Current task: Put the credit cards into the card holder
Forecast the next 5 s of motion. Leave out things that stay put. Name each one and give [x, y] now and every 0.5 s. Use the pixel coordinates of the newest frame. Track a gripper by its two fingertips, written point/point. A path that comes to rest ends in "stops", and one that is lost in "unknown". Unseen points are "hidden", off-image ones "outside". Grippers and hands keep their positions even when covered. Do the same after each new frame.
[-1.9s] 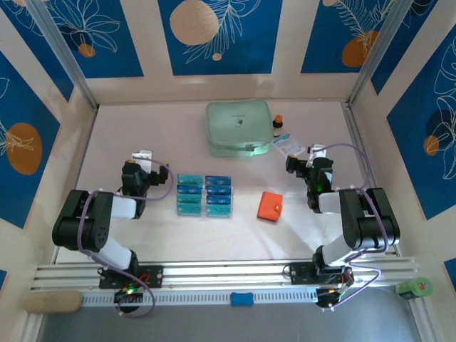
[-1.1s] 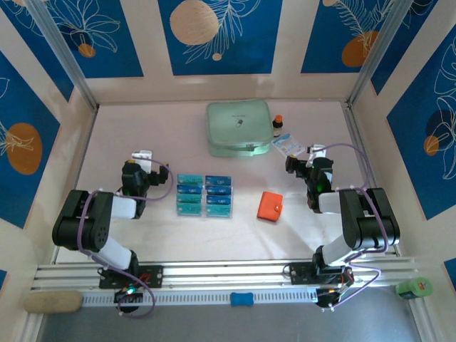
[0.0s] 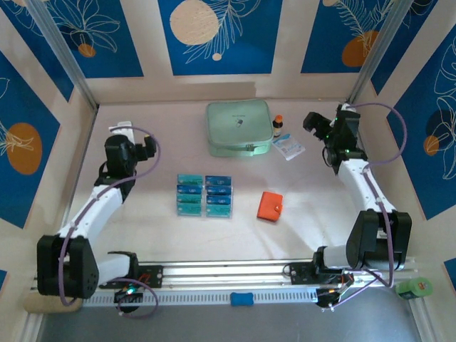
clear rack of blue and teal credit cards: [204, 196] [204, 196] [204, 196] [204, 196] [210, 189] [225, 176] [233, 172] stops
robot's left gripper: [120, 141]/[147, 138] [129, 179]/[152, 167] [137, 202]/[162, 194] [140, 204]/[165, 197] [148, 199]/[173, 194] [166, 183]/[190, 181] [175, 177]/[199, 175] [158, 171]/[183, 167] [160, 179]/[184, 172] [173, 184]/[196, 177] [176, 182]/[199, 176]
robot's right gripper: [311, 119]/[333, 131] [251, 178]/[270, 178] [229, 225]/[248, 212] [228, 219]/[247, 205] [237, 207]/[256, 195] [247, 194]/[267, 185] [251, 189]/[272, 182] [267, 190]/[290, 193] [279, 216]/[288, 224] [274, 213]/[280, 219] [274, 213]/[280, 220]

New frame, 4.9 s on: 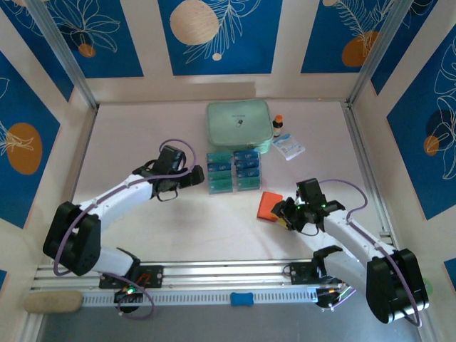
orange card holder: [270, 207] [268, 205] [254, 192] [229, 173] [219, 166] [211, 163] [186, 157] [168, 155] [163, 157] [164, 157] [168, 159]
clear rack of blue and teal credit cards: [234, 172] [234, 172] [234, 172] [234, 172] [234, 172] [234, 172] [234, 172] [234, 172] [236, 170] [245, 163] [256, 155]
robot's left gripper: [176, 182]/[199, 176] [178, 181]/[201, 175] [192, 177]/[211, 167] [205, 164]/[217, 153] [209, 159]/[214, 151] [210, 155]/[212, 152] [198, 151]/[199, 150] [154, 144]/[155, 142] [149, 146]/[150, 145] [149, 146]/[150, 145] [153, 146]/[154, 145]
robot's right gripper: [274, 213]/[280, 220] [275, 215]/[275, 216] [261, 198]/[261, 198] [233, 174]/[233, 174] [226, 169]/[226, 169] [224, 168]/[224, 168] [226, 169]/[230, 175] [202, 187]/[212, 189] [192, 193]/[203, 192] [204, 180]/[215, 179] [215, 171]/[225, 171]

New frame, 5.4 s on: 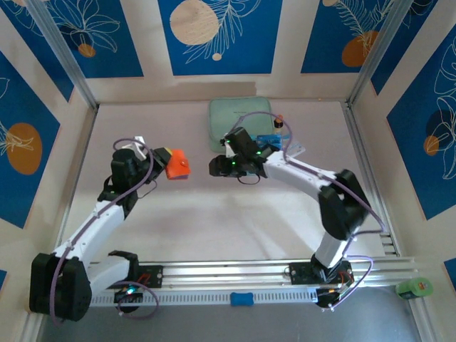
orange card holder: [177, 164] [205, 184] [207, 183] [207, 185] [209, 182] [214, 174] [217, 164] [216, 155] [216, 152] stops
robot's left gripper: [169, 153]/[170, 151] [201, 171]/[202, 170] [202, 170]/[204, 169] [203, 172]/[204, 171] [205, 168]/[207, 168] [207, 162]/[208, 161] [211, 150]/[211, 149] [206, 144]/[206, 143] [205, 141]/[206, 139] stops
robot's right gripper: [213, 171]/[223, 171] [217, 180]/[228, 179] [212, 184]/[224, 184] [212, 186]/[218, 186] [238, 194]/[238, 194] [237, 176]/[248, 179] [225, 158]/[233, 164] [240, 163]/[245, 169] [233, 158]/[236, 165] [230, 157]/[232, 163] [227, 157]/[228, 163]

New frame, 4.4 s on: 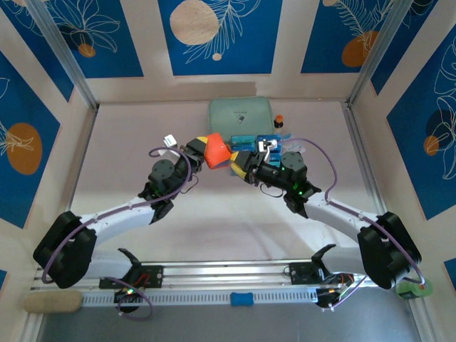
orange card holder: [217, 150] [218, 150] [219, 152] [222, 161] [226, 174] [228, 180] [228, 182] [228, 184] [225, 192] [224, 199] [223, 201]
robot's left gripper: [206, 140]/[206, 139] [206, 139]/[206, 138] [207, 140]/[207, 139] [198, 161]/[204, 146] [205, 152]/[228, 149] [214, 167]/[238, 172] [208, 170]/[233, 177] [194, 177]/[219, 184] [187, 187]/[212, 195] [189, 193]/[212, 201] [188, 193]/[211, 203]
robot's right gripper: [231, 157]/[233, 164] [228, 157]/[229, 164] [227, 158]/[227, 159] [234, 163]/[234, 163] [237, 179]/[237, 179] [238, 182]/[238, 182] [239, 183]/[239, 183] [241, 183]/[241, 183] [241, 192]/[241, 192] [237, 200]/[237, 200] [237, 205]/[243, 209]

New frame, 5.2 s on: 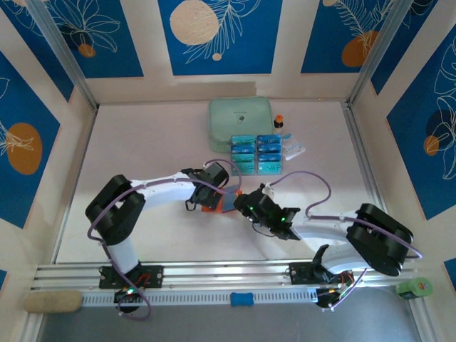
robot's left gripper: [188, 190]/[211, 200] [189, 185]/[212, 196] [190, 183]/[213, 194] [189, 185]/[212, 194] [188, 186]/[211, 196] [186, 188]/[209, 198] [183, 193]/[207, 202] [184, 194]/[207, 202] [186, 192]/[210, 199] [198, 185]/[222, 186] [226, 184]/[243, 174]
robot's right gripper: [239, 200]/[247, 205] [244, 189]/[255, 195] [236, 192]/[242, 194] [230, 196]/[233, 197] [240, 198]/[243, 199] [249, 200]/[251, 201] [250, 200]/[251, 200] [247, 200]/[249, 200] [237, 200]/[238, 200] stops

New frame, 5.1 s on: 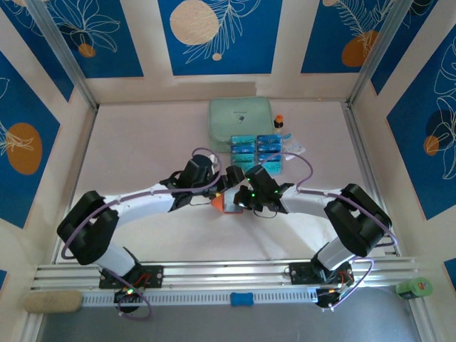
robot's left gripper: [226, 187]/[243, 177] [217, 195]/[234, 185] [210, 200]/[230, 195] [206, 199]/[228, 198] [208, 194]/[230, 194] [223, 184]/[244, 181] [210, 199]/[232, 197] [207, 200]/[229, 200] stops
robot's right gripper: [237, 200]/[237, 200] [248, 197]/[248, 197] [252, 199]/[252, 199] [252, 200]/[252, 200] [253, 203]/[253, 203] [253, 203]/[253, 203] [252, 204]/[252, 204] [251, 200]/[251, 200] [243, 187]/[243, 187] [237, 191]/[237, 191] [239, 195]/[240, 195]

